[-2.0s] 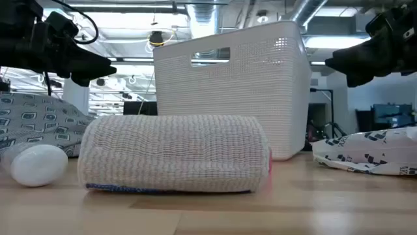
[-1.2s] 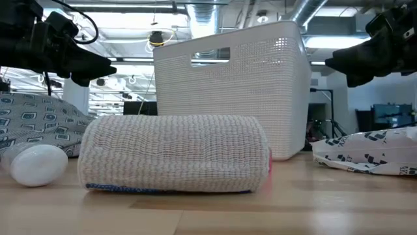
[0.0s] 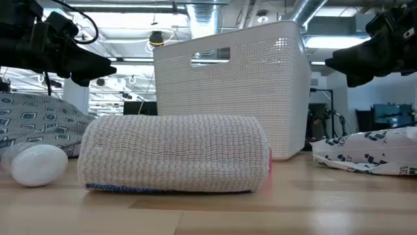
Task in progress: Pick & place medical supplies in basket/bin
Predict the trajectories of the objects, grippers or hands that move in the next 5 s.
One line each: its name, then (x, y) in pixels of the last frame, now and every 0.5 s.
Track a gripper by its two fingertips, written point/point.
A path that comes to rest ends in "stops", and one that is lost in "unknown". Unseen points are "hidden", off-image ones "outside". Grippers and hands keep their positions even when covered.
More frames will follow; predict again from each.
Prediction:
robot's left gripper: (116, 72)/(111, 66) (116, 72)/(111, 66) (116, 72)/(111, 66) (116, 72)/(111, 66) (117, 62)/(111, 58) (117, 68)/(114, 56) (110, 81)/(116, 74) (116, 45)/(116, 32) (133, 29)/(136, 19) (99, 83)/(89, 75) (81, 140)/(61, 140)

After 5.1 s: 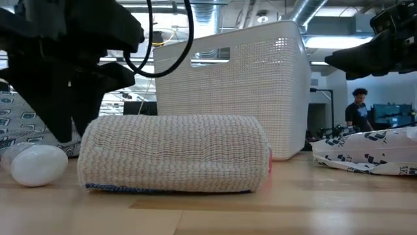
small white rounded bottle: (35, 164) (32, 163) (84, 117) (173, 40) hidden hidden hidden hidden hidden hidden hidden
robot's left gripper: (85, 140)/(65, 142) (63, 132)/(27, 131) (37, 192)/outside (182, 51)/(179, 52) (232, 41)/(234, 42) (235, 73)/(237, 74) (241, 25)/(245, 26) outside outside outside outside
robot's right gripper: (329, 57)/(322, 61) (329, 57)/(322, 61) (329, 56)/(322, 60) (329, 56)/(322, 60) (329, 56)/(322, 60) (328, 50)/(322, 54) (329, 41)/(322, 46) outside/(331, 6) outside outside/(317, 1) outside/(319, 1)

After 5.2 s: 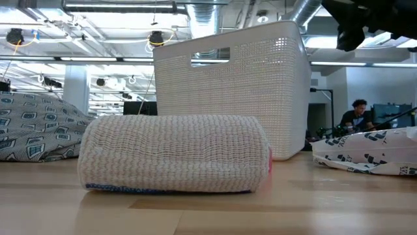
orange oblong item: hidden (38, 50) (215, 6) hidden hidden hidden hidden hidden hidden hidden hidden
robot's left gripper: outside outside (209, 7)/(211, 6) (209, 70)/(216, 71) (211, 37)/(217, 36) outside outside outside outside outside outside
robot's right gripper: outside/(319, 1) outside/(319, 1) outside/(318, 8) outside outside outside outside/(292, 9) outside outside outside/(161, 17) (192, 163)/(186, 159)

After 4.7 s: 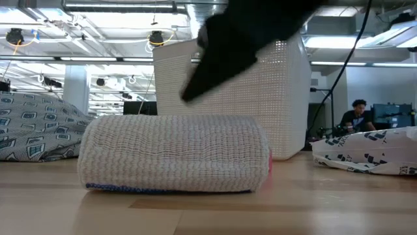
rolled elastic bandage: (173, 154) (173, 155) (184, 149) hidden hidden hidden hidden hidden hidden hidden hidden
robot's right gripper: (179, 69)/(174, 90) (193, 201)/(191, 188) (198, 178)/(196, 175) outside outside (235, 71)/(242, 72) (244, 139)/(251, 136) (246, 128)/(255, 126) (253, 49)/(263, 57) outside/(265, 7) (244, 9)/(245, 34)

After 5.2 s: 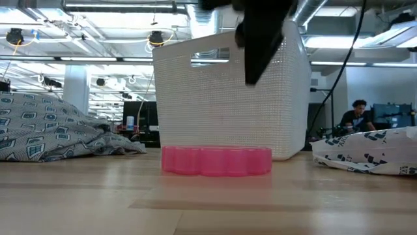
pink round pill organizer: (216, 161) (216, 161) (216, 161) (216, 161) (220, 161) (228, 161) (221, 120) (191, 17) hidden (242, 22) hidden
robot's right gripper: (244, 66)/(245, 79) (217, 117)/(220, 127) (192, 119)/(198, 127) (203, 131)/(206, 136) (214, 130)/(215, 139) (217, 159)/(218, 159) (227, 182)/(227, 177) outside/(177, 5) outside (232, 21)/(238, 26) (225, 63)/(233, 70)

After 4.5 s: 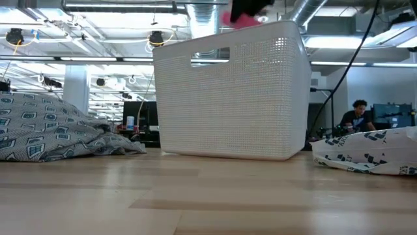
pink round pill organizer: (242, 22) hidden hidden hidden hidden hidden (246, 149) stops
robot's right gripper: (232, 21)/(238, 26) (225, 63)/(233, 70) (222, 89)/(229, 98) (231, 112)/(238, 118) (229, 108)/(237, 115) (242, 40)/(252, 53) outside outside outside outside outside

